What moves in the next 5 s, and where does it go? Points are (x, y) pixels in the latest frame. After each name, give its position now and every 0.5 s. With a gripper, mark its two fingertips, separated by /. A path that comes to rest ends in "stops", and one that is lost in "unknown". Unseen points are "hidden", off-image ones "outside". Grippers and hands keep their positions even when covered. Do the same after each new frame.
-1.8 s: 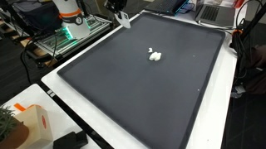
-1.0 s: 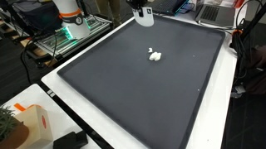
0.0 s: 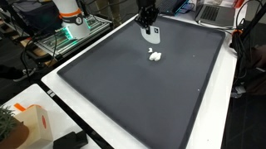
white plastic dough scraper: (150, 34) (151, 43) (152, 47) (152, 50) (153, 51) (153, 52) (153, 53) (156, 52) (160, 53) (165, 58) (156, 53)
smaller white dough piece: (153, 57) (153, 57) (153, 58) (153, 58) (153, 59) (153, 59) (153, 59) (154, 59) (156, 60) (160, 65) (152, 63)
gripper: (148, 34)/(149, 33) (149, 42)/(150, 42) (150, 46)/(151, 46) (151, 48)/(151, 48) (150, 49)/(151, 49) (151, 50)/(151, 49) (151, 52)/(151, 51) (155, 51)/(155, 51) (159, 53)/(159, 53) (163, 59)/(164, 58) (154, 54)/(154, 54)

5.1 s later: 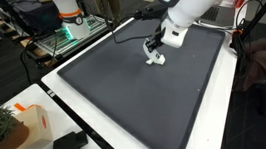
white plastic dough scraper: (153, 51) (147, 43) (141, 18) (139, 17) (134, 13) (130, 9) hidden hidden hidden hidden hidden
gripper: (149, 52)/(150, 52) (146, 42)/(146, 42) (138, 16)/(138, 16) (136, 16)/(137, 16) (128, 11)/(128, 10) (128, 7)/(128, 7) (123, 4)/outside (118, 22)/(131, 12) (112, 22)/(126, 12) (116, 18)/(131, 9) (128, 24)/(143, 15)

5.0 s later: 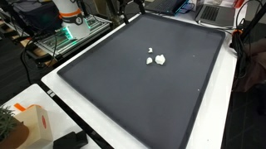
gripper: (128, 24)/(143, 15) (129, 37)/(144, 28) (132, 43)/(144, 34) (134, 43)/(146, 34) (139, 38)/(150, 28) (139, 33)/(152, 24) (139, 32)/(151, 24) (141, 29)/(156, 21) (138, 40)/(153, 34) (139, 41)/(154, 35) (141, 45)/(155, 40)

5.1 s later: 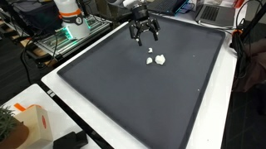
gripper: (141, 47)/(155, 42) (145, 51)/(160, 46) (146, 51)/(162, 46) (144, 52)/(159, 47) (141, 48)/(155, 43) (142, 46)/(157, 39) (142, 45)/(157, 39) (144, 43)/(159, 37) (143, 43)/(159, 36) (142, 40)/(158, 33) (144, 48)/(162, 41)

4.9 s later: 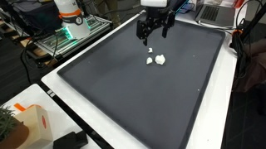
gripper: (144, 46)/(161, 39) (145, 49)/(162, 43) (143, 49)/(161, 42) (148, 55)/(165, 48) (148, 56)/(165, 50) (150, 57)/(165, 49) (159, 61)/(172, 52) (162, 55)/(171, 44) (146, 35)/(158, 25) (143, 31)/(156, 21) (142, 6)/outside

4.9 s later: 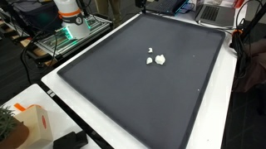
gripper: (143, 14)/(155, 3) (141, 3)/outside (141, 3)/outside outside outside outside outside outside outside outside outside

